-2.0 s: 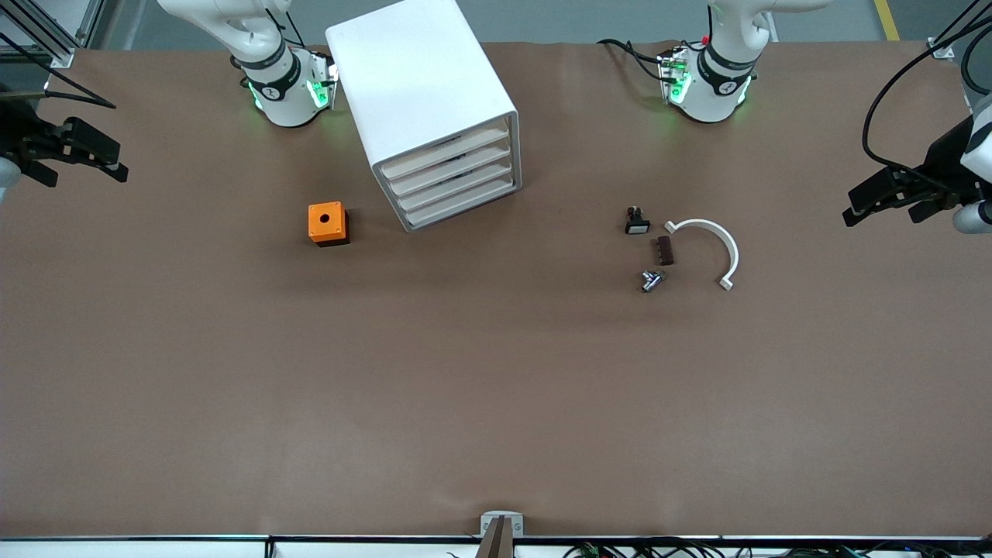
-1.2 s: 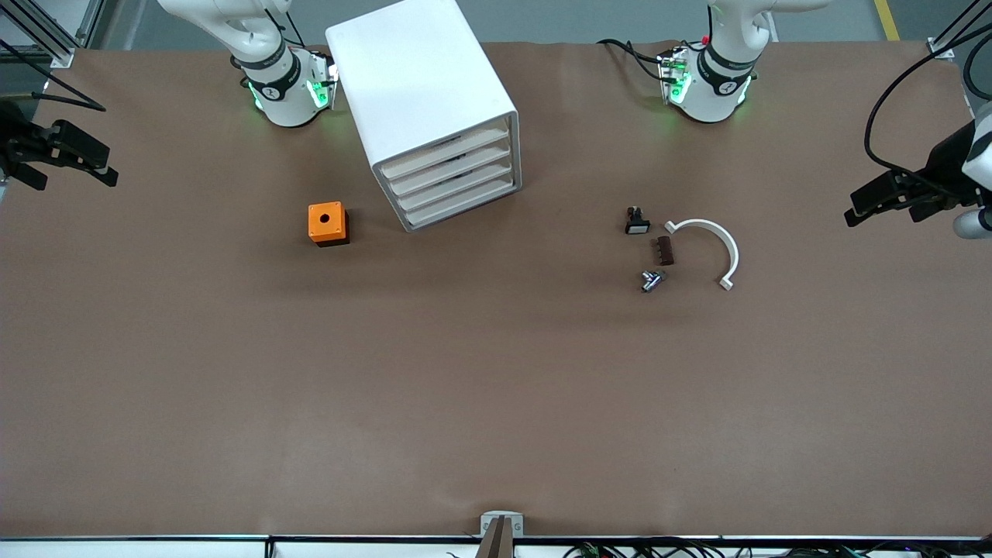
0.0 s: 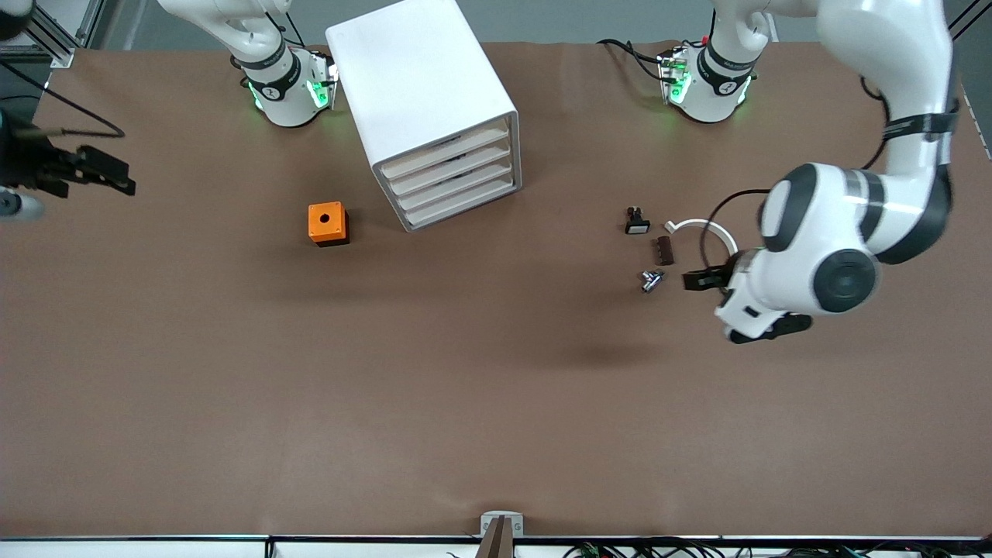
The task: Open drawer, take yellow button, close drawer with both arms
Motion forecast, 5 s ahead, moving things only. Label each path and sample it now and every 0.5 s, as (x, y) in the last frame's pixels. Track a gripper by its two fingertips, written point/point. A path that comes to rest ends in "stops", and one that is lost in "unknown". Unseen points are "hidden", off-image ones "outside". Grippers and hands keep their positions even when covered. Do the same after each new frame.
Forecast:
white drawer: (420, 87) (420, 87) (420, 87) (420, 87) (420, 87) (420, 87) (420, 87) (420, 87) (429, 108) (442, 135) (447, 147)
robot's left gripper: (689, 277)/(736, 266) (581, 261)/(612, 225) (514, 225)/(525, 183) (503, 204)/(504, 170) (488, 166)/(489, 141) (484, 148)/(483, 128) (478, 132)/(478, 123) (480, 131)/(479, 128) (491, 151)/(491, 147) (505, 177)/(504, 173) (514, 193)/(514, 188)
robot's right gripper: (70, 193)/(132, 191) (93, 232)/(149, 231) (94, 234)/(149, 239) (131, 227)/(181, 244) (165, 220)/(212, 245) (246, 208)/(287, 241) (340, 189)/(374, 227) (392, 173)/(421, 213) (424, 157)/(452, 196) (450, 159)/(477, 196) (462, 169)/(488, 203)

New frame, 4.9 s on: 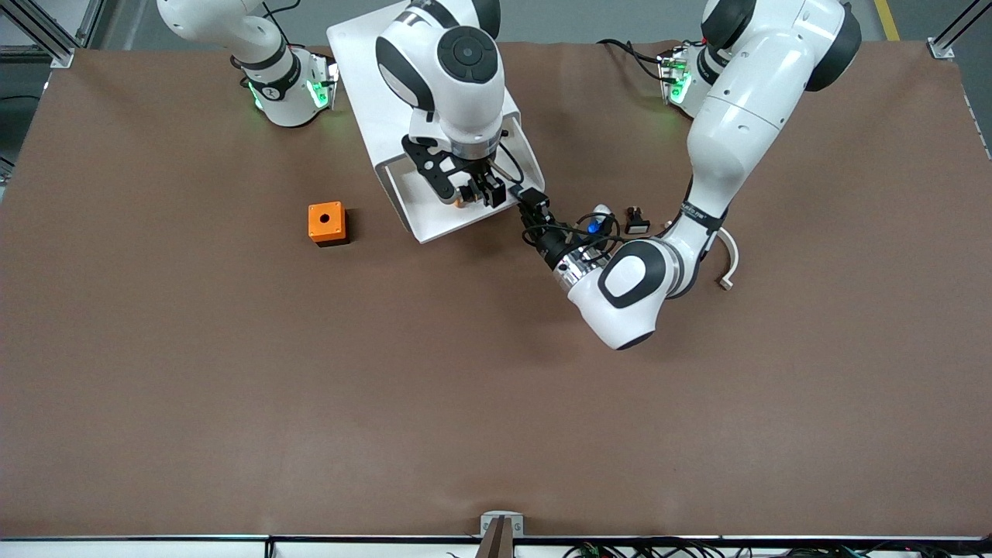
white drawer: (446, 146) (448, 150) (448, 150) (448, 150) (448, 150) (448, 150) (448, 150) (448, 150) (445, 145) (436, 125) (428, 107)
yellow push button with black body: (463, 191) (463, 195) (462, 205) (361, 256) (259, 308) (197, 346) (195, 360) (206, 366) (214, 367) stops
robot's left gripper: (512, 190)/(512, 185) (519, 204)/(519, 190) (520, 227)/(532, 192) (529, 254)/(556, 215) (522, 275)/(552, 239) (499, 289)/(533, 258) (488, 288)/(526, 261) (472, 269)/(511, 244) (459, 237)/(498, 215) (445, 215)/(485, 196) (436, 202)/(475, 182)
robot's right gripper: (460, 165)/(488, 201) (467, 179)/(483, 199) (465, 188)/(477, 203) (382, 222)/(400, 235) (236, 302)/(256, 308) (183, 338)/(203, 339) (188, 351)/(206, 350) (198, 358)/(216, 358) (192, 361)/(222, 360) (165, 340)/(211, 340) (113, 265)/(166, 267)

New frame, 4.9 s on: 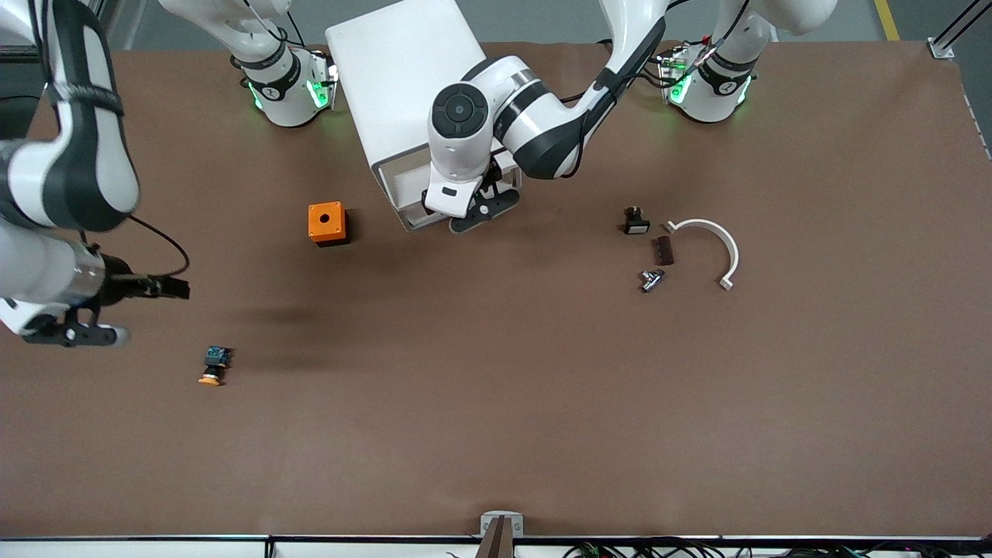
white drawer: (429, 110) (425, 98) (420, 87) stops
robot's left gripper: (440, 207)/(479, 187) (432, 194)/(469, 171) (427, 185)/(461, 159) (427, 187)/(460, 160) (452, 235)/(487, 206) (570, 265)/(613, 238) (712, 256)/(760, 237) (772, 245)/(824, 234) (805, 224)/(859, 219) (804, 218)/(858, 215) (820, 221)/(880, 218)
robot's right gripper: (131, 289)/(183, 291) (75, 231)/(134, 234) (52, 220)/(115, 224) (47, 208)/(108, 212) (24, 178)/(89, 182) (32, 174)/(96, 176) (43, 160)/(107, 161) (45, 170)/(109, 170) (40, 171)/(105, 172) stops

